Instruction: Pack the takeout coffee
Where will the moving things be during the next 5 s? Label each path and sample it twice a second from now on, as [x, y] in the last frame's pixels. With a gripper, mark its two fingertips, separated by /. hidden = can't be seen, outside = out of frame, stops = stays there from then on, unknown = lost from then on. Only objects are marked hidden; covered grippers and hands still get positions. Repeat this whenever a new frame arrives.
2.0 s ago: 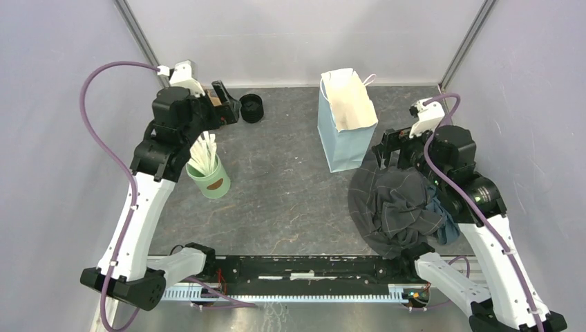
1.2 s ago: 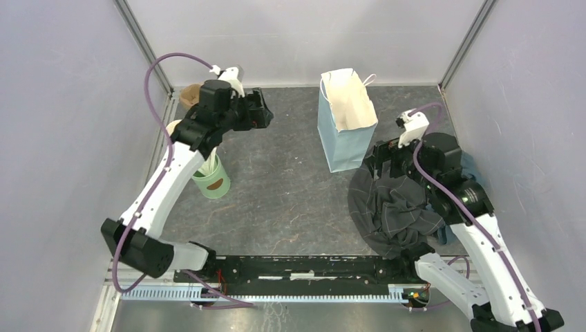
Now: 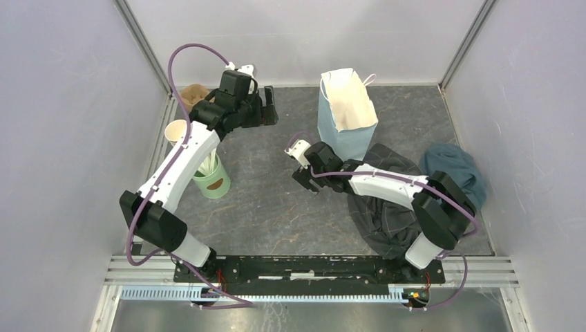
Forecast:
light blue paper bag: [347, 120] [354, 109] stops
robot's left gripper: [250, 120]/[276, 118] [247, 117]/[274, 115] [184, 112]/[209, 100] [145, 140]/[159, 126] [163, 142]/[169, 136] [166, 141]/[170, 138] [168, 137]/[168, 136] stops
robot's right gripper: [311, 182]/[327, 162] [324, 165]/[341, 147] [306, 165]/[324, 147] [307, 175]/[323, 156] [314, 175]/[331, 156] stops

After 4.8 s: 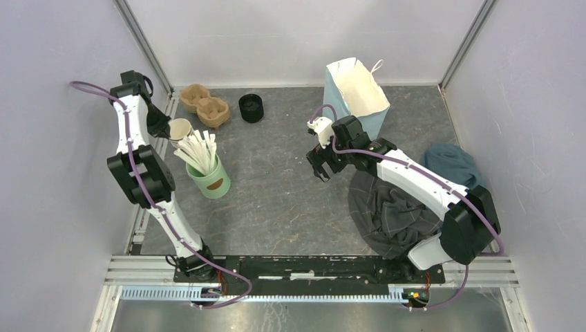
brown paper cup: [181, 132] [173, 124] [180, 108] [257, 113] [299, 163] [310, 181] [311, 184] stops
robot's left gripper: [168, 137]/[168, 137] [161, 131]/[161, 131] [148, 107]/[148, 107] [234, 99]/[234, 99] [294, 168]/[294, 168] [297, 176]/[297, 176] [298, 180]/[298, 180] [289, 167]/[301, 169] [252, 110]/[269, 106] [229, 110]/[243, 104] [233, 105]/[243, 101]
robot's right gripper: [315, 173]/[332, 156] [314, 174]/[331, 156] [314, 174]/[330, 157] [325, 163]/[345, 145] [352, 155]/[379, 140] [352, 164]/[378, 151] [352, 166]/[378, 153] [352, 168]/[378, 154] [347, 163]/[371, 148] [347, 160]/[371, 144] [348, 159]/[371, 143]

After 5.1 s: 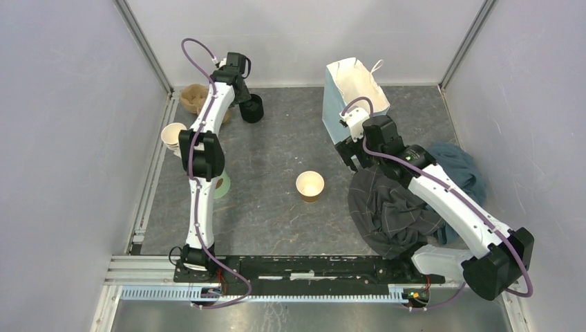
robot's right gripper: [348, 160]/[371, 143] [347, 159]/[370, 142] [347, 159]/[370, 142] [347, 159]/[370, 142] [347, 158]/[370, 142] [347, 158]/[370, 142] [346, 158]/[369, 142] [344, 159]/[366, 143] [313, 151]/[333, 134] [260, 120]/[280, 113] [250, 116]/[264, 118]

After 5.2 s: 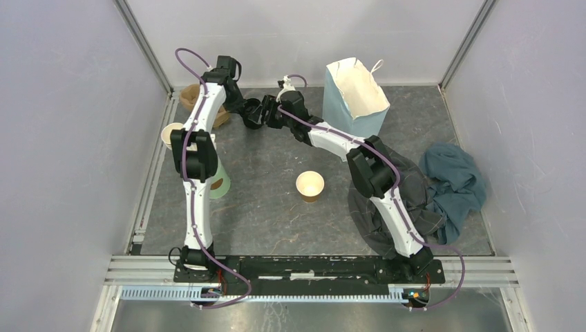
robot's right gripper: [251, 117]/[262, 119] [256, 116]/[264, 118] [255, 115]/[263, 119] [255, 114]/[263, 118] [256, 114]/[264, 118] [259, 115]/[266, 119] [260, 116]/[268, 119] [262, 116]/[270, 119] [262, 116]/[274, 118] [260, 106]/[276, 108] [260, 104]/[274, 105]

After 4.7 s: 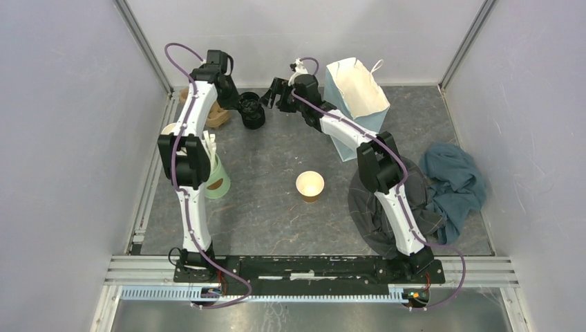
black cup lid: [249, 103] [258, 107] [262, 114] [262, 113] [259, 109] [259, 109] [260, 111] [263, 115] [270, 121] [284, 127] [286, 129]
black cup lid: [249, 102] [258, 106] [261, 113] [261, 112] [258, 108] [258, 108] [258, 110] [256, 112] [251, 108] [249, 103] [253, 108]
robot's left gripper: [238, 108]/[239, 107] [247, 110]/[248, 110] [248, 118]/[250, 117] [229, 115]/[244, 107] [241, 117]/[251, 110] [246, 112]/[250, 109] [247, 113]/[248, 113] [244, 115]/[245, 115] [238, 109]/[239, 109] [242, 104]/[243, 104] [245, 106]/[246, 105]
robot's right gripper: [260, 101]/[276, 103] [262, 109]/[274, 108] [271, 115]/[271, 115] [270, 118]/[270, 118] [267, 115]/[267, 115] [266, 114]/[266, 114] [268, 117]/[269, 117] [270, 118]/[273, 118] [275, 119]/[275, 119] [294, 124]/[294, 124] [296, 126]/[296, 126]

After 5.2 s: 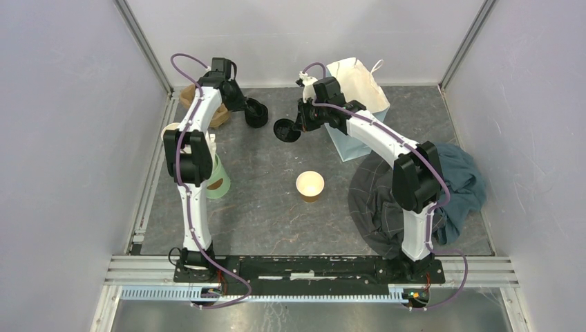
black cup lid: [287, 130] [288, 133] [293, 133] [304, 138] [311, 141] [312, 140] [296, 128] [300, 114] [300, 107] stops
robot's left gripper: [245, 108]/[246, 107] [240, 113]/[250, 107] [242, 99]/[261, 88] [290, 121]/[304, 119] [297, 134]/[302, 134] [299, 135]/[301, 134] [285, 130]/[286, 129] [295, 121]/[295, 120] [297, 117]/[297, 116] stops
robot's right gripper: [296, 127]/[296, 127] [296, 129]/[296, 129] [301, 127]/[301, 127] [316, 132]/[316, 132] [322, 134]/[322, 134] [321, 135]/[322, 134] [326, 122]/[348, 111] [317, 123]/[328, 119] [308, 115]/[315, 111] [301, 114]/[307, 114] [299, 113]/[304, 113]

